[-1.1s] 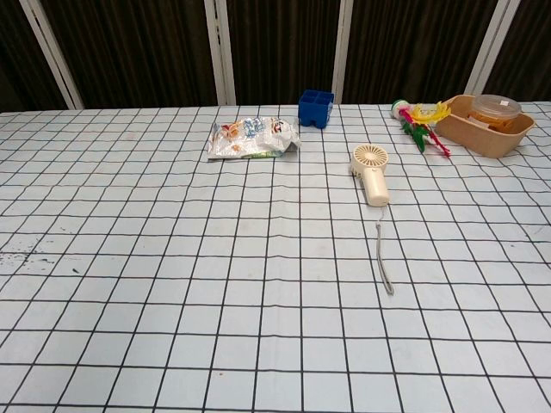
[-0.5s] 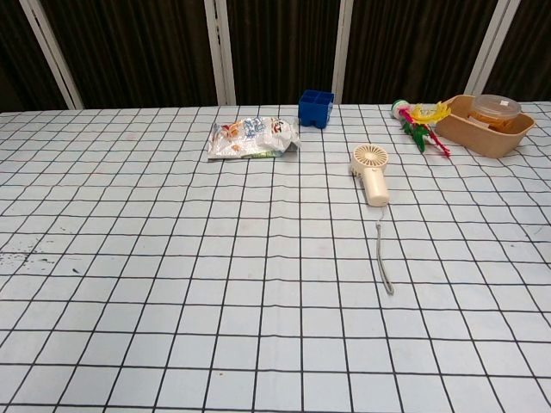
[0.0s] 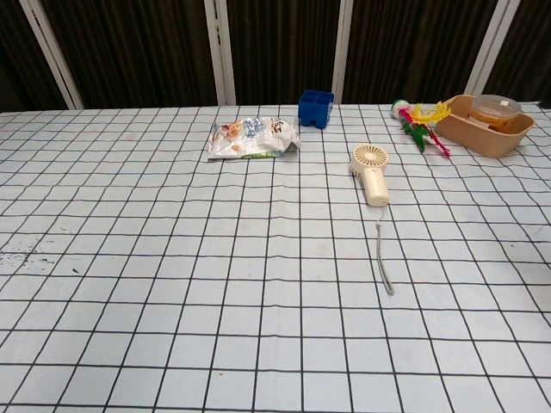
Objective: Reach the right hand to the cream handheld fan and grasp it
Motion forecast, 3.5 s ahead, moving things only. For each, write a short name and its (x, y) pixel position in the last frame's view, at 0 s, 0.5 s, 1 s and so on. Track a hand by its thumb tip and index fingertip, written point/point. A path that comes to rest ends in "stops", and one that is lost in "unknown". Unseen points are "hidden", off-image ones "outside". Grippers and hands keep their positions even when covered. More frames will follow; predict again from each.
right robot hand: outside (418, 163)/(378, 135) (405, 178)/(372, 153) (407, 185)/(376, 161) (407, 189)/(377, 165) (406, 192)/(376, 167) (404, 195)/(374, 168) (404, 199)/(374, 170)

